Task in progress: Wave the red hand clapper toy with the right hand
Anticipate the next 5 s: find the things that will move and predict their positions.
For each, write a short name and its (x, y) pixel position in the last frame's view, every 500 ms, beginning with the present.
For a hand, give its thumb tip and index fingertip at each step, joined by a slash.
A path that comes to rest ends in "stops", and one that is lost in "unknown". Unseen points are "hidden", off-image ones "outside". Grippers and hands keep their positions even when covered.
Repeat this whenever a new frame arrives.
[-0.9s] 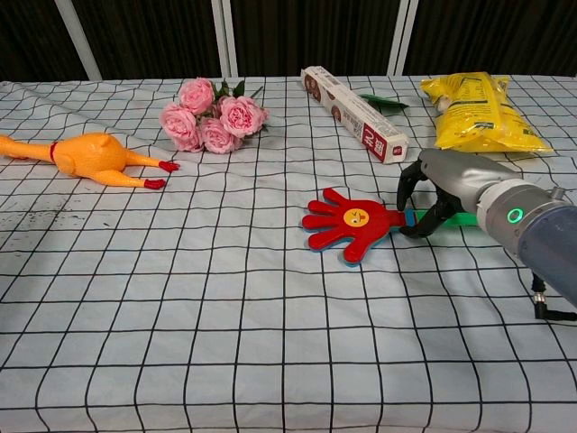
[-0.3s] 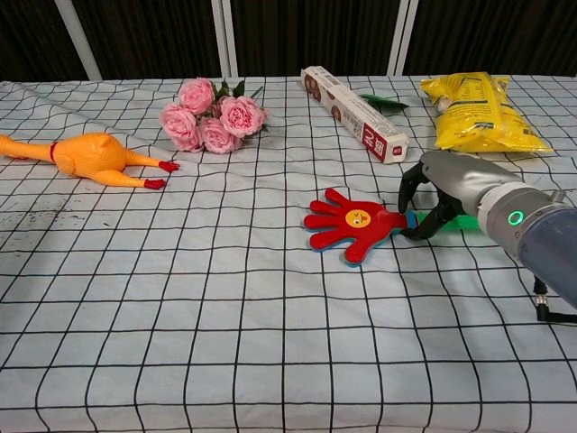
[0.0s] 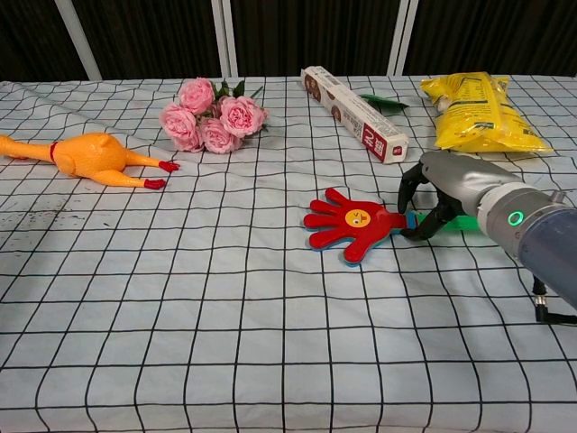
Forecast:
red hand clapper toy: (382, 225) (381, 222) (380, 210) (387, 170) (407, 62) (409, 106) hidden (428, 43) (439, 105) (455, 89) (537, 37)
right robot hand: (402, 233)/(401, 212) (401, 230)/(400, 210) (399, 216)/(400, 198) (405, 177)/(409, 158) (416, 74)/(426, 58) (425, 114)/(430, 95) outside (444, 54)/(450, 33) (458, 110)/(461, 89) (449, 113)/(453, 93) outside

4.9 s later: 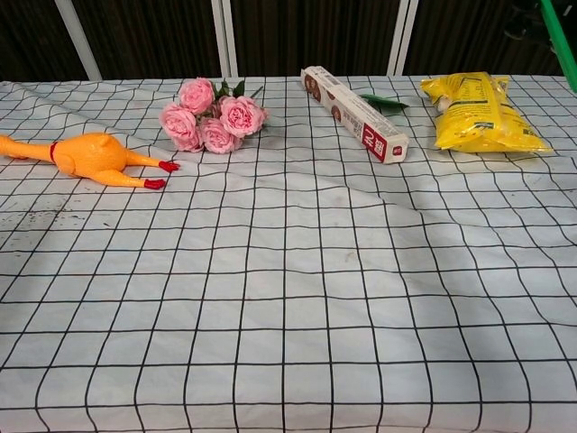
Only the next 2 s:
red hand clapper toy: (552, 18) (477, 114) (415, 195) (407, 215) (406, 218)
right robot hand: outside outside (435, 197)/(434, 177) (449, 223)/(435, 160) (536, 134)/(549, 78)

